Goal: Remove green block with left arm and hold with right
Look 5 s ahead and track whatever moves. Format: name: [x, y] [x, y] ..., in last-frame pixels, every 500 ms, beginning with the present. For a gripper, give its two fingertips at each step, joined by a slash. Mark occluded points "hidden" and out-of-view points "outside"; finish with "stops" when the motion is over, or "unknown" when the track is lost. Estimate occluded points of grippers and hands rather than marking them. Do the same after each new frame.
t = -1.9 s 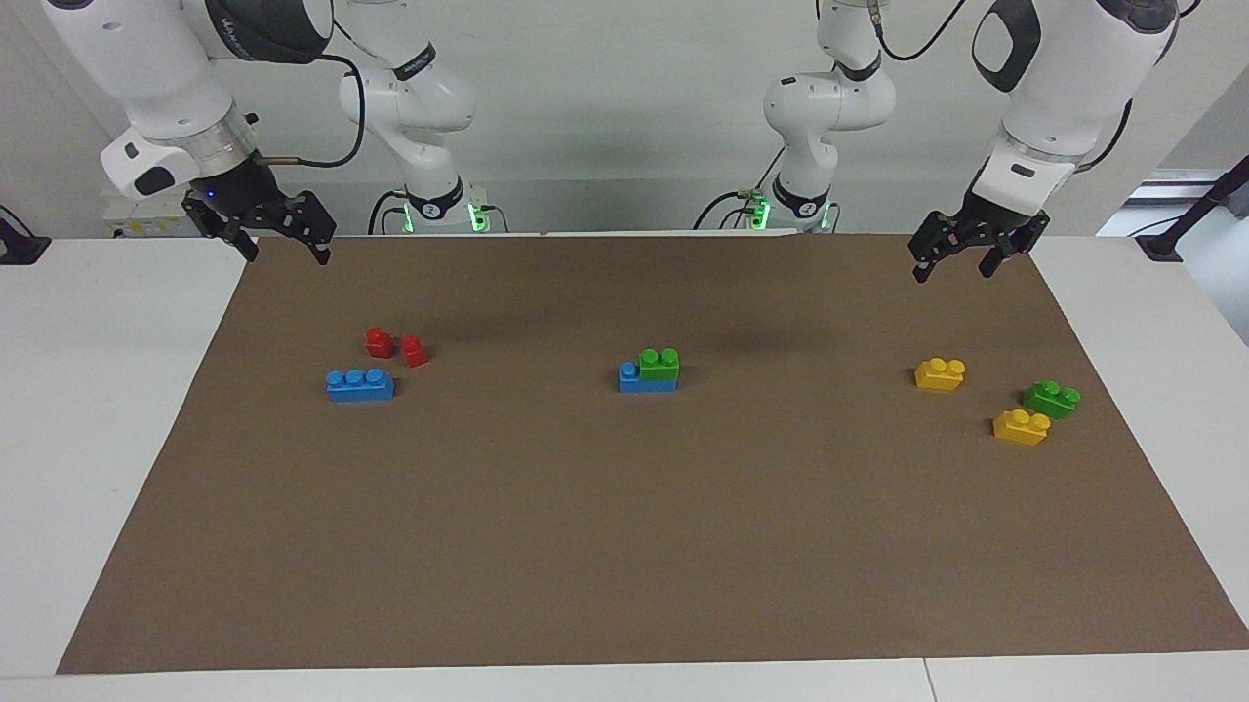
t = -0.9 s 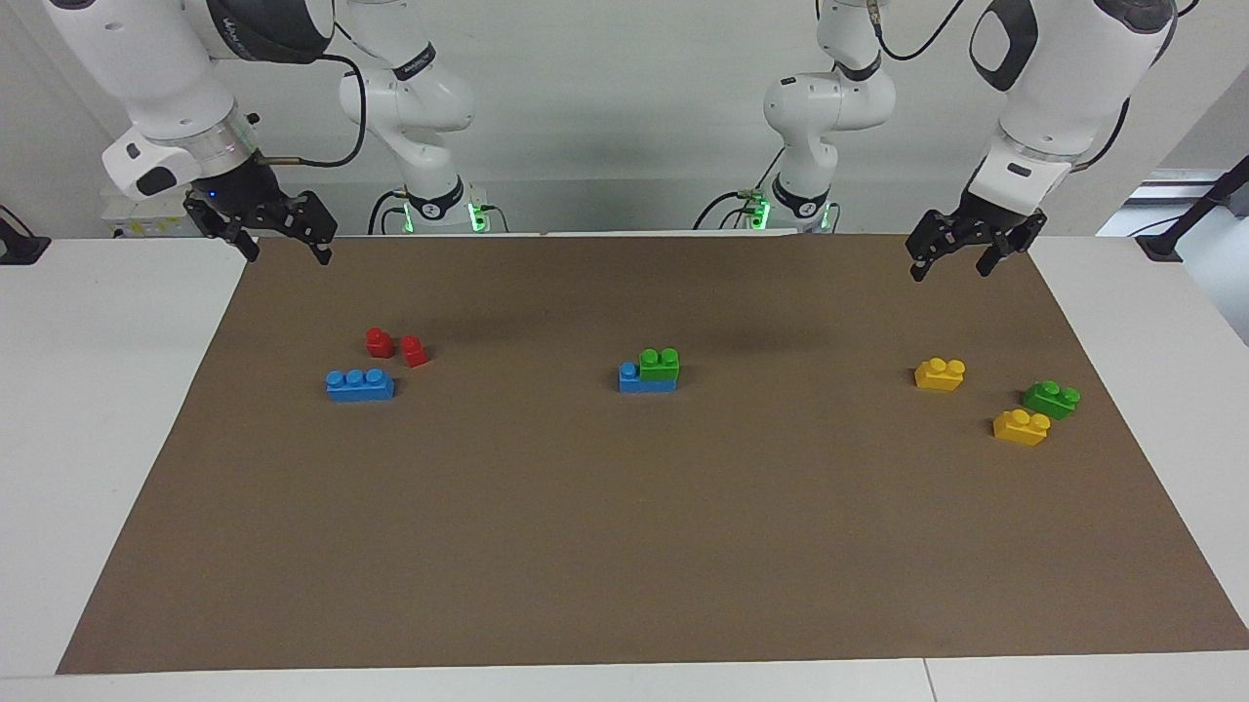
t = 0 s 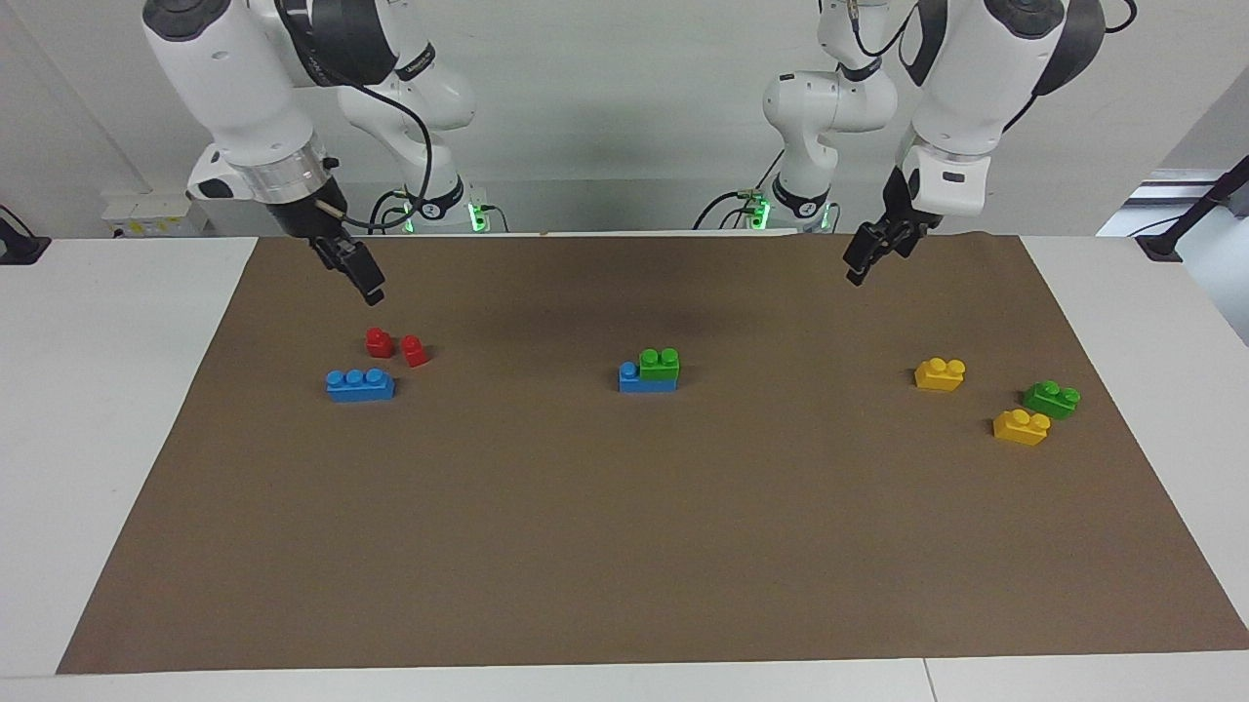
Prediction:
robot's left gripper: [858, 280]/[901, 254] [790, 285]/[807, 247] [747, 298]/[746, 257] [707, 337]/[697, 294] [693, 360]/[679, 318] [688, 371]/[673, 329] [680, 382]/[664, 341] stops
robot's right gripper: [338, 267]/[377, 300] [434, 287]/[444, 333] [495, 309]/[499, 356] [549, 322]/[552, 366] [580, 330]/[581, 373] [601, 339]/[604, 380] [613, 351]/[617, 391] [624, 354]/[628, 393] [626, 360]/[629, 399] [628, 368]/[630, 397] [629, 378]/[629, 393]

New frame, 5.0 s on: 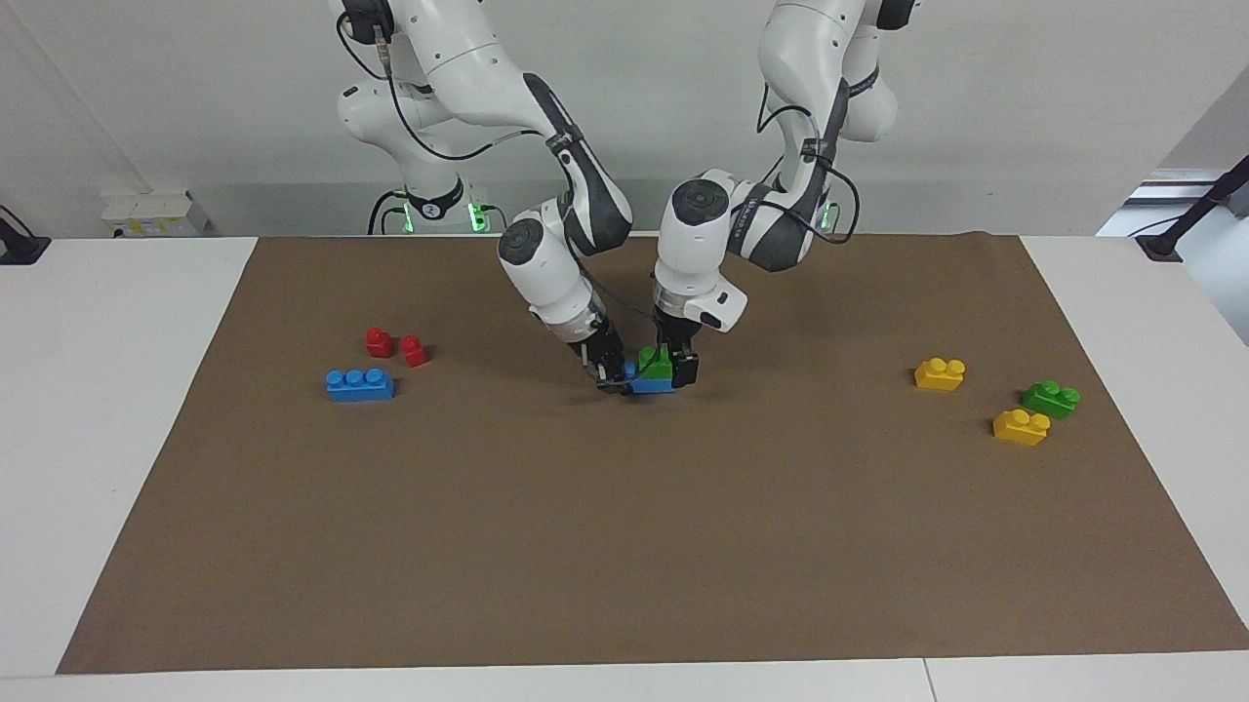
green block: [658, 363] [656, 365] [656, 362] [663, 349] [690, 350] [747, 366] [809, 384] [859, 402] [909, 420] [937, 432] [941, 437]
long blue block: [648, 378] [648, 380] [648, 381] [647, 384] [624, 387] [559, 394] [495, 404] [467, 408] [440, 413] [425, 415] [425, 415]
robot's left gripper: [678, 387]/[663, 347] [674, 383]/[666, 358] [673, 380]/[668, 365] [676, 371]/[671, 356] [707, 363]/[702, 347] [808, 391]/[803, 375] [909, 399]/[906, 382] [953, 417]/[950, 401] [954, 441]/[953, 425] [958, 455]/[959, 439] [957, 461]/[961, 434]
robot's right gripper: [629, 378]/[629, 393] [628, 379]/[628, 394] [628, 379]/[628, 394] [629, 380]/[629, 395] [611, 390]/[611, 406] [485, 406]/[485, 423] [404, 419]/[402, 436] [409, 421]/[408, 438] [409, 419]/[407, 435] [410, 418]/[408, 434] [393, 379]/[387, 423]

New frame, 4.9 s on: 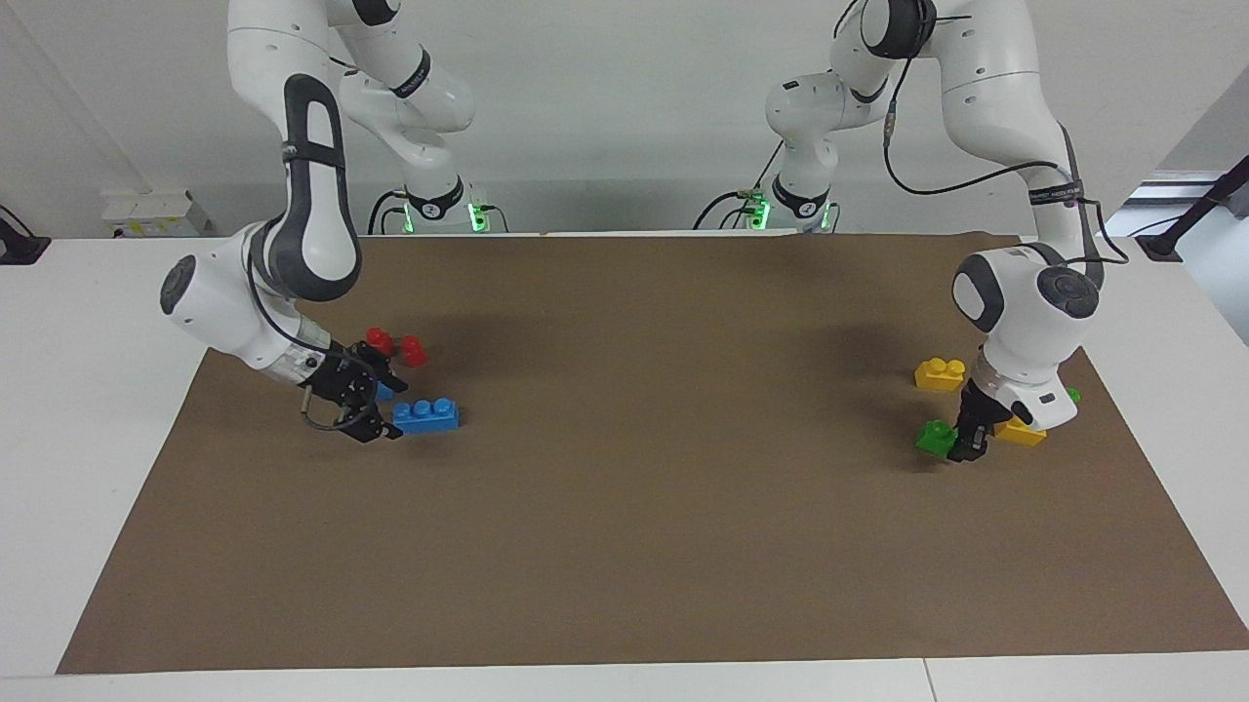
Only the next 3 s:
robot's left gripper: [958, 458]/[960, 439] [971, 466]/[976, 424] [960, 416]/[985, 380] [958, 336]/[1009, 316] [937, 261]/[998, 248] [927, 253]/[989, 247] [924, 253]/[986, 247]
robot's right gripper: [405, 394]/[401, 435] [351, 333]/[354, 377] [289, 297]/[336, 314] [261, 291]/[328, 289] [254, 288]/[322, 287] [264, 283]/[332, 281] [263, 275]/[331, 274]

